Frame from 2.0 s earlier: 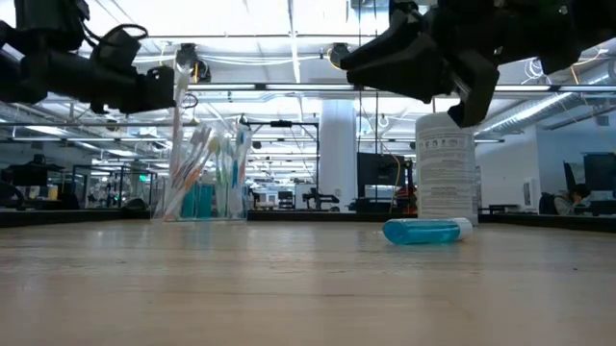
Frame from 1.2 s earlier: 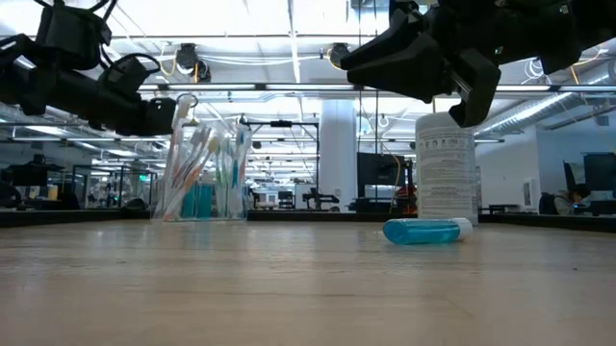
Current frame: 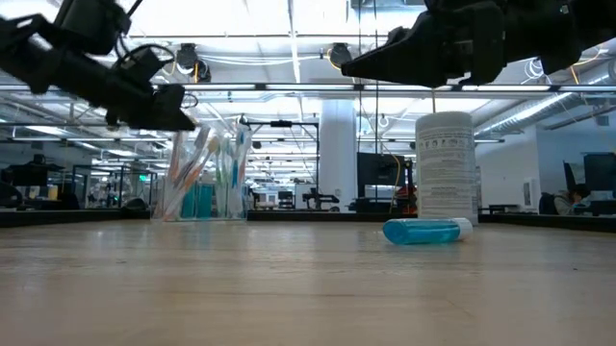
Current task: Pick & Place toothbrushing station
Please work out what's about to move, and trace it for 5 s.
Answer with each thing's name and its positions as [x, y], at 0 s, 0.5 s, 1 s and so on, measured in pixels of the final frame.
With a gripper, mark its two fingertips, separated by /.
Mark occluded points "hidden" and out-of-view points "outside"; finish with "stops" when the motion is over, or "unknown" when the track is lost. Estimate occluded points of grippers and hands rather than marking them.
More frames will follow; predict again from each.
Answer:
robot's left gripper: [181, 129]/[195, 128] [193, 103]/[206, 97] [213, 77]/[222, 62] [229, 81]/[238, 66] [235, 78]/[242, 62] stops
robot's right gripper: [350, 69]/[346, 69] [415, 156]/[408, 155] [493, 182]/[482, 183] [467, 176]/[454, 177] [409, 105]/[399, 106] [451, 175]/[423, 173] [440, 215]/[426, 197] [391, 156]/[394, 161] [425, 183]/[433, 200] [389, 206]/[403, 225] [375, 216]/[381, 229]

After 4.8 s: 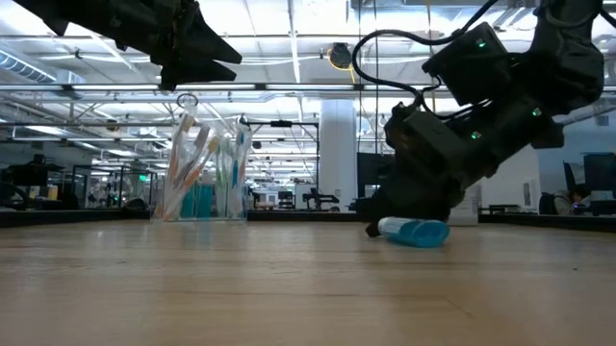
small blue mouthwash bottle: [415, 232] [420, 232] [420, 232] [412, 232] [413, 233] [373, 140] [366, 136] [359, 133] [351, 129] [351, 130] [318, 136]
robot's left gripper: [237, 75]/[242, 59] [237, 76]/[242, 59] [237, 76]/[242, 59] [237, 76]/[242, 60] [237, 76]/[242, 60] [252, 66]/[254, 41] [288, 117]/[296, 95] [321, 111]/[330, 84] [328, 133]/[340, 107] [330, 129]/[338, 112] [327, 125]/[332, 114]
robot's right gripper: [374, 219]/[382, 232] [376, 195]/[387, 204] [429, 197]/[442, 218] [407, 243]/[415, 257] [423, 256]/[421, 258] [361, 145]/[360, 137] [336, 122]/[337, 114] [337, 128]/[338, 119] stops

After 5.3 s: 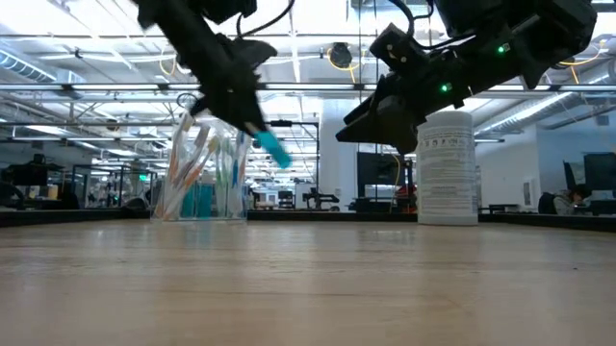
small blue mouthwash bottle: [269, 145] [226, 132] [206, 158] [204, 158] [200, 177] [202, 190] [202, 195] stops
robot's left gripper: [267, 135]/[273, 130] [222, 122]/[228, 121] [204, 147]/[210, 148] [199, 147]/[205, 148] [196, 163]/[202, 165] [200, 153]/[208, 158] [191, 76]/[195, 76] [155, 54]/[156, 48] [176, 63]/[173, 57] [175, 80]/[171, 75] [174, 93]/[170, 87]
robot's right gripper: [345, 135]/[352, 120] [340, 136]/[344, 124] [340, 138]/[345, 127] [340, 138]/[345, 127] [341, 140]/[345, 128] [341, 141]/[346, 129] [403, 84]/[404, 82] [454, 28]/[455, 34] [482, 38]/[478, 44] [523, 2]/[509, 12] [515, 48]/[502, 57]

